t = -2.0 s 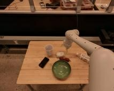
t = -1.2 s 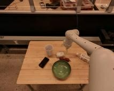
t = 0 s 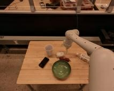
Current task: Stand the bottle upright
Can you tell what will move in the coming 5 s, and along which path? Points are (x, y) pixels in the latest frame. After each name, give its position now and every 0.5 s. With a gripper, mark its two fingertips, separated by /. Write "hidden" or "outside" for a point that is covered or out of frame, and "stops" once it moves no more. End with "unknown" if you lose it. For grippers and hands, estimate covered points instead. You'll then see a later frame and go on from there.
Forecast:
robot's right gripper: (66, 53)/(61, 46) (67, 52)/(61, 45) (69, 51)/(60, 46) (70, 50)/(60, 46) (78, 48)/(68, 49) (84, 46)/(75, 51) (83, 46)/(76, 52) (85, 46)/(80, 53) (85, 46)/(80, 53) (86, 48)/(82, 55) (89, 47)/(84, 54)

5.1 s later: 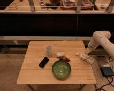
robot's right gripper: (90, 47)/(85, 54) (91, 48)/(87, 55) (91, 48)/(87, 56) (91, 51)/(88, 58) (91, 51)/(88, 59) (89, 51)/(87, 59) (88, 53)/(86, 61) (89, 54)/(86, 61) (89, 54)/(86, 62) stops

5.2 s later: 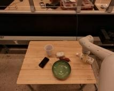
clear plastic bottle with white cap: (86, 58) (86, 58) (86, 58) (86, 58) (86, 58) (86, 57) (87, 55) (87, 49) (85, 47) (84, 48) (84, 48)
robot's right gripper: (88, 54)/(85, 62) (86, 54)/(83, 62) (85, 54)/(82, 61) (84, 53)/(81, 60) (84, 53)/(81, 59) (83, 55)/(83, 57) (84, 53)/(83, 54) (85, 46)/(85, 47) (84, 45)/(84, 45) (85, 46)/(85, 47) (86, 47)/(86, 47)

